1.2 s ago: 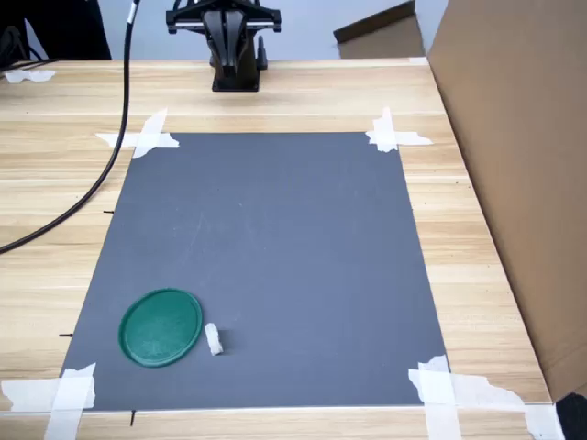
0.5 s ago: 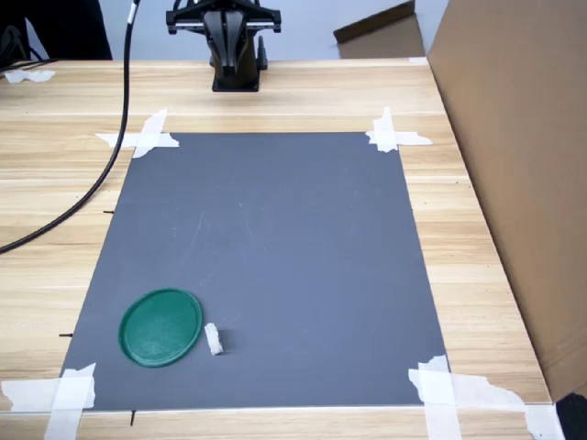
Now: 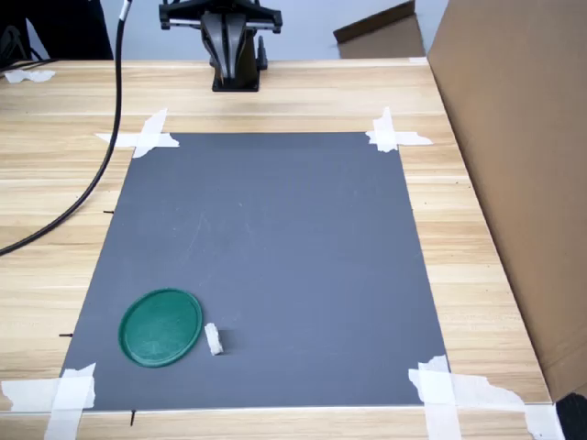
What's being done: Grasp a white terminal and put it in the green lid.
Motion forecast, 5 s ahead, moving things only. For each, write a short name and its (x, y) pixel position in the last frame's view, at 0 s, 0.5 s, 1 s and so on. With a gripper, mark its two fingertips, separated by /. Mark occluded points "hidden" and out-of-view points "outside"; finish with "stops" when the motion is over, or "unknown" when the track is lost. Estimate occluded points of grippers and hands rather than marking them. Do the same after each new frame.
gripper: (232, 86)/(232, 86) (237, 50)/(237, 50) (232, 37)/(232, 37) (142, 104)/(142, 104) (219, 157)/(219, 157) (171, 210)/(171, 210) (147, 234)/(143, 235) (213, 218)/(137, 259) (235, 275)/(168, 304) (236, 302)/(172, 336) (234, 320)/(181, 350)

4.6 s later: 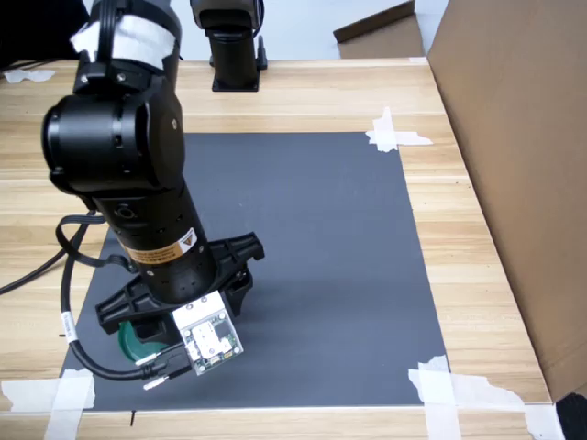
gripper: (236, 308)/(174, 342) (233, 322)/(184, 349) (217, 334)/(208, 339) (203, 300)/(191, 306) (152, 288)/(140, 293) (155, 297)/(139, 305) (178, 293)/(122, 321) (135, 302)/(124, 305) (117, 229)/(117, 229) (112, 124)/(111, 124) (149, 29)/(149, 29)

